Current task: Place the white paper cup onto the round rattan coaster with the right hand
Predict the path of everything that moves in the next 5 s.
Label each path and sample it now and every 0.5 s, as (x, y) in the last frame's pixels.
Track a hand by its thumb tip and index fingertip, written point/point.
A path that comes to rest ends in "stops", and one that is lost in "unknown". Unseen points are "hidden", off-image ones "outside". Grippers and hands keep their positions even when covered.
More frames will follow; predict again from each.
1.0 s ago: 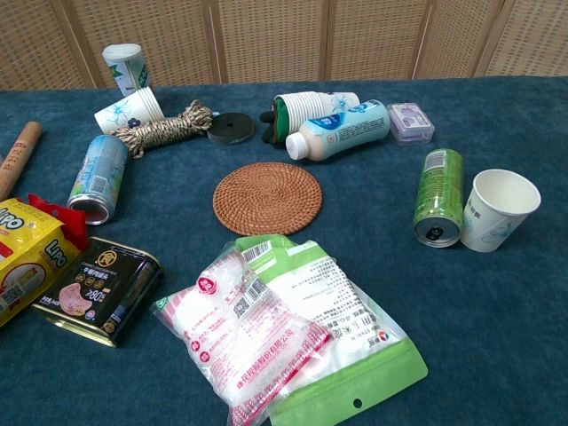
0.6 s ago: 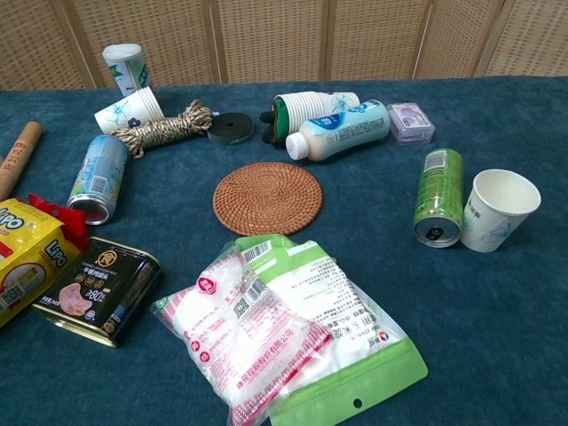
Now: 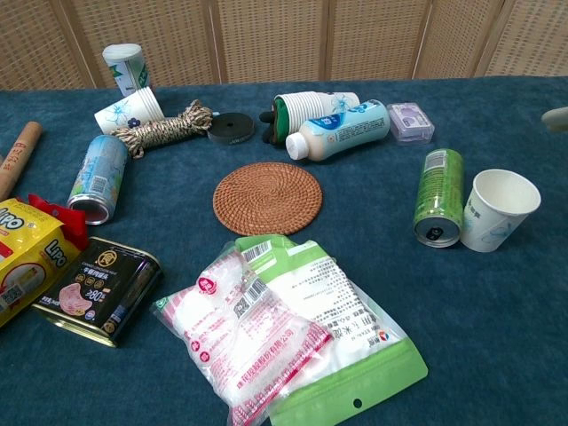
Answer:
white paper cup with blue flower: (498, 209) (498, 209) (498, 209) (501, 208) (458, 184) (349, 155) (248, 160) (210, 159) (238, 165) (247, 166) (245, 164)
right robot hand: (566, 231)/(544, 117) (517, 233)/(472, 122) (499, 232)/(462, 129) (493, 225)/(474, 169) (448, 199)/(429, 141) (340, 172)/(319, 108) (239, 176)/(217, 118) (201, 171)/(181, 123) (228, 176)/(214, 132) (238, 178)/(219, 112) (241, 178)/(213, 91)

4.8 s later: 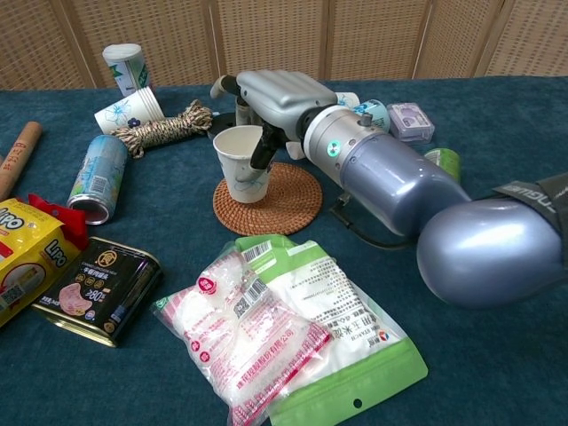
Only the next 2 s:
right robot hand: (239, 178)/(213, 94) (245, 177)/(214, 86) (260, 149)/(231, 52) (346, 96)/(337, 5) (449, 75)/(461, 0)

